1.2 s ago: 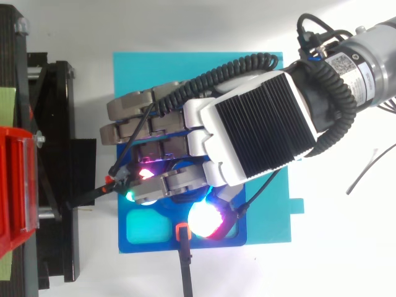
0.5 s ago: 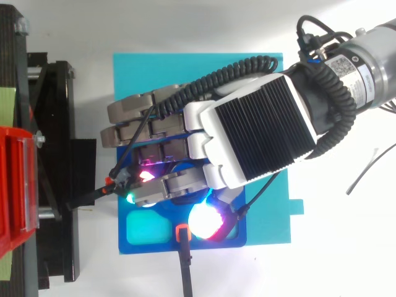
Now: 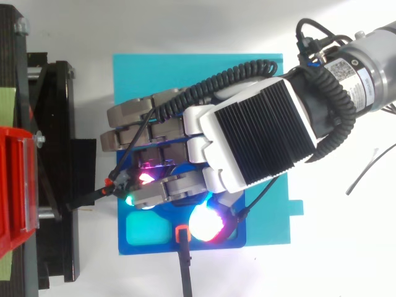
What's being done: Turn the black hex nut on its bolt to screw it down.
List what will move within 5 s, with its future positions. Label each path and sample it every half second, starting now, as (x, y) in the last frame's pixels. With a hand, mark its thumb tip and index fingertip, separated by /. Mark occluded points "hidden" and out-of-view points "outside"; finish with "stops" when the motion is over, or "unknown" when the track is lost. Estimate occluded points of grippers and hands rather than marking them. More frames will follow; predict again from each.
five-fingered robot hand: (204, 227)/(142, 200) (206, 242)/(119, 215) (218, 252)/(116, 226) (275, 222)/(175, 189) (295, 215)/(196, 169) (316, 209)/(217, 148) (328, 199)/(228, 133) (329, 189)/(225, 132) (331, 189)/(226, 137) (325, 185)/(226, 137) (325, 186)/(225, 138)

